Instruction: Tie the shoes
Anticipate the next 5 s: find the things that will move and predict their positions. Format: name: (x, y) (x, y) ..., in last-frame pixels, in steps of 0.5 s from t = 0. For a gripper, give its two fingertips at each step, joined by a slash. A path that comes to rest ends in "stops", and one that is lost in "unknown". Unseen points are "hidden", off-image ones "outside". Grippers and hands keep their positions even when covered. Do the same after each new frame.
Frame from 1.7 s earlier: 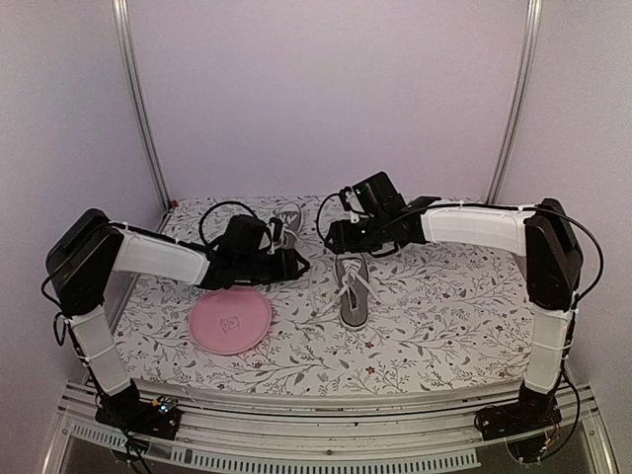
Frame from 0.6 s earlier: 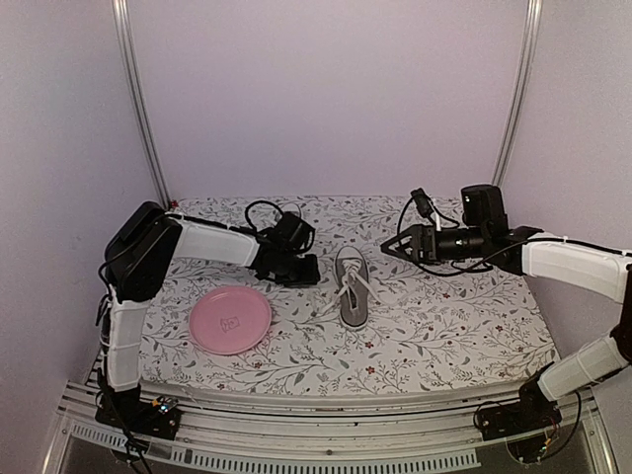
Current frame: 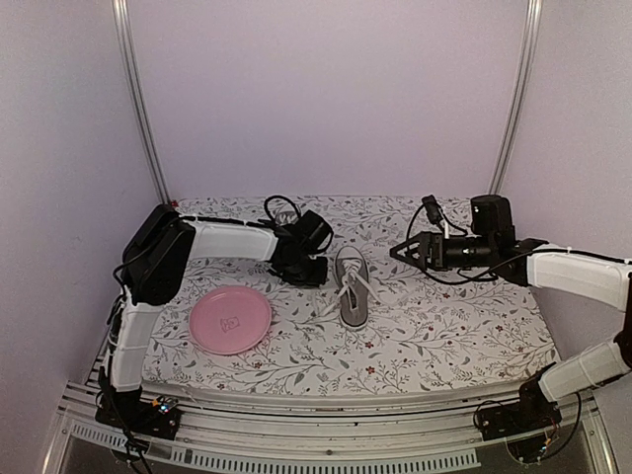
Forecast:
grey sneaker with white laces: (353, 288) (353, 288) (353, 288) (353, 288) (353, 288) (353, 288) (351, 290) (350, 307) (355, 333) stops
robot's left gripper: (312, 283)/(318, 284) (305, 294)/(306, 294) (316, 292)/(316, 292) (302, 288)/(320, 291) (320, 318)/(336, 329) (330, 323)/(330, 324) (321, 306)/(321, 306) (322, 302)/(322, 302) (320, 321)/(321, 322) (321, 324)/(322, 324) (296, 311)/(320, 319)
robot's right gripper: (392, 252)/(407, 255) (396, 252)/(412, 256) (374, 272)/(391, 273) (340, 288)/(361, 283) (354, 287)/(378, 287) (358, 291)/(385, 289) (337, 309)/(360, 303) (359, 333)/(362, 332) (344, 341)/(370, 332) (333, 324)/(346, 314) (337, 310)/(338, 310)

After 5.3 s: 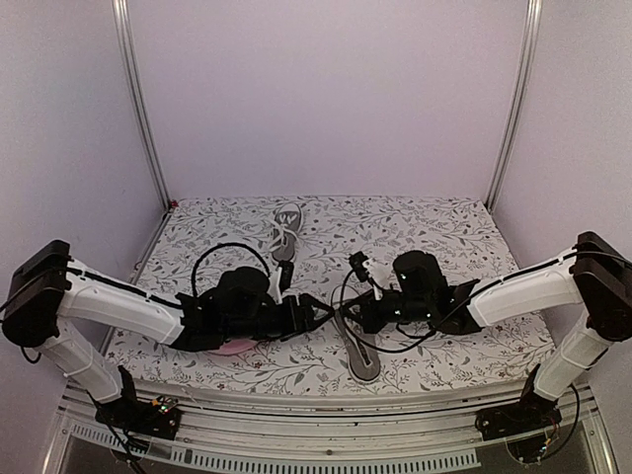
robot's left gripper: (314, 321)/(334, 313) (333, 326)/(348, 307) (333, 319)/(347, 299) (338, 299)/(347, 288) (348, 299)/(348, 299) (348, 293)/(348, 293) (347, 292)/(347, 292) (347, 296)/(347, 296) (351, 299)/(351, 299) (359, 300)/(359, 300) (331, 289)/(331, 289)
robot's right gripper: (341, 309)/(342, 308) (340, 306)/(341, 305) (339, 318)/(340, 318) (339, 327)/(340, 327) (342, 327)/(343, 327) (371, 290)/(397, 287) (381, 294)/(404, 296) (383, 301)/(389, 302) (390, 284)/(391, 284) (373, 242)/(374, 242) (391, 224)/(392, 224)

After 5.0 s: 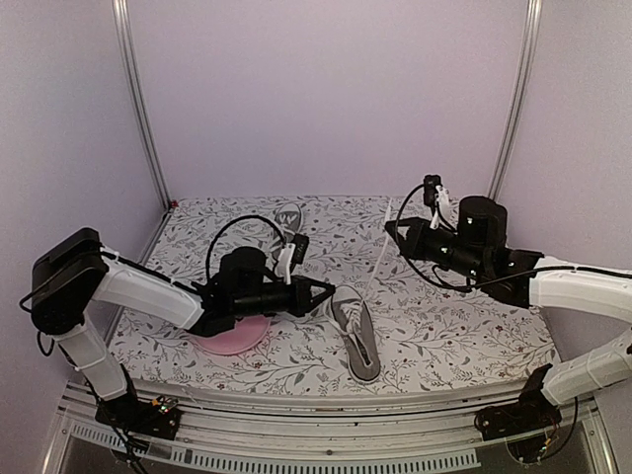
robot's left gripper: (333, 289)/(333, 289) (327, 284)/(327, 284) (305, 271)/(305, 271) (334, 285)/(334, 285) (345, 279)/(345, 279) (343, 267)/(343, 267) (340, 268)/(340, 268) (343, 263)/(343, 263) (341, 264)/(342, 264) (313, 294)/(331, 290) (326, 331)/(340, 317)
robot's right gripper: (388, 225)/(389, 225) (410, 228)/(411, 228) (415, 234)/(416, 234) (338, 226)/(339, 226) (343, 255)/(364, 252) (351, 288)/(363, 276) (332, 281)/(336, 277) (336, 278)/(343, 273) (326, 282)/(332, 278) (370, 266)/(371, 265) (383, 283)/(384, 283)

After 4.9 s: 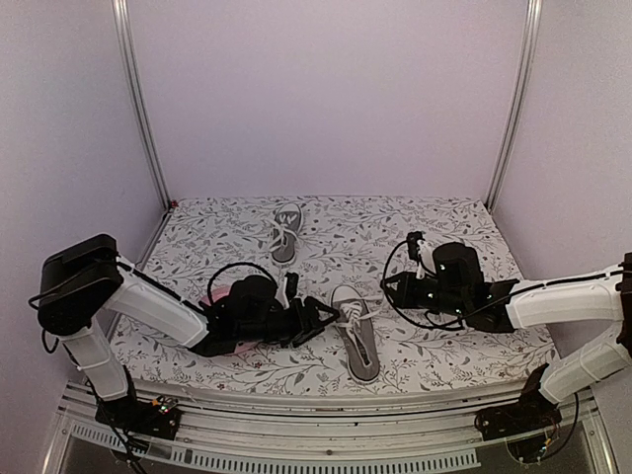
robot's left gripper: (324, 327)/(339, 315) (329, 340)/(343, 322) (331, 331)/(342, 315) (331, 317)/(335, 311) (332, 298)/(332, 297) (357, 291)/(357, 291) (361, 301)/(361, 302) (364, 299)/(366, 300) (366, 302)/(369, 305) (368, 303)/(368, 303) (361, 305)/(361, 305)
robot's right gripper: (383, 283)/(383, 283) (384, 280)/(385, 280) (384, 277)/(385, 277) (386, 279)/(387, 279) (388, 277)/(389, 277) (384, 271)/(385, 271) (371, 264)/(372, 264) (367, 263)/(368, 263) (366, 264)/(366, 264) (356, 263)/(357, 263) (338, 262)/(354, 261)

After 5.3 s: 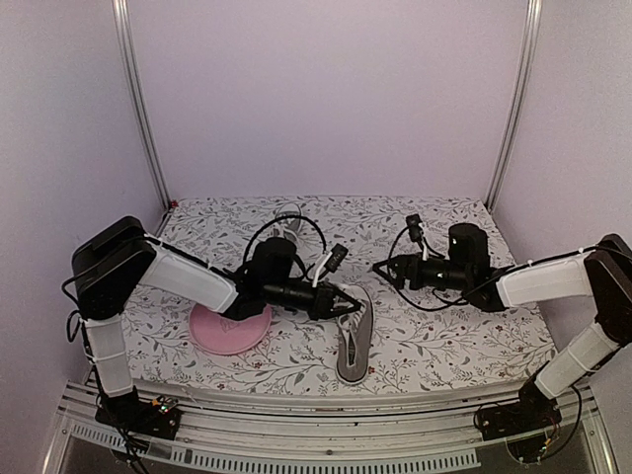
robot's left gripper: (358, 306)/(359, 306) (358, 304)/(358, 304) (356, 301)/(356, 301) (356, 296)/(356, 297) (358, 303)/(358, 303) (356, 303)/(356, 304) (356, 303)/(356, 303) (355, 302)/(355, 302) (350, 303)/(351, 303) (334, 305)/(344, 306) (334, 314)/(337, 314)
robot's right gripper: (373, 269)/(388, 265) (361, 309)/(369, 300) (348, 309)/(357, 298) (354, 301)/(355, 299) (386, 293)/(386, 292) (386, 303)/(395, 297) (375, 313)/(388, 309) (369, 301)/(370, 301) (356, 308)/(356, 307) (348, 297)/(348, 296) (346, 295)/(347, 294)

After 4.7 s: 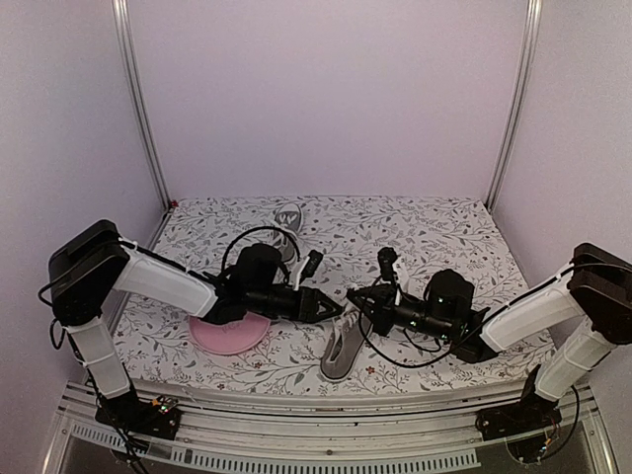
robot's left gripper: (332, 310)/(340, 310) (334, 318)/(337, 318) (334, 321)/(334, 321) (332, 320)/(332, 320) (333, 318)/(333, 318) (333, 318)/(333, 318) (334, 319)/(334, 319) (335, 315)/(335, 315) (337, 319)/(337, 319) (339, 318)/(340, 318) (343, 312)/(348, 312)
robot's right gripper: (347, 295)/(348, 294) (346, 297)/(347, 296) (344, 301)/(344, 300) (339, 308)/(339, 307) (335, 315)/(336, 314) (333, 319)/(334, 319) (338, 317)/(338, 317) (331, 324)/(331, 324) (329, 322)/(329, 321) (327, 307)/(327, 307) (327, 315)/(327, 314)

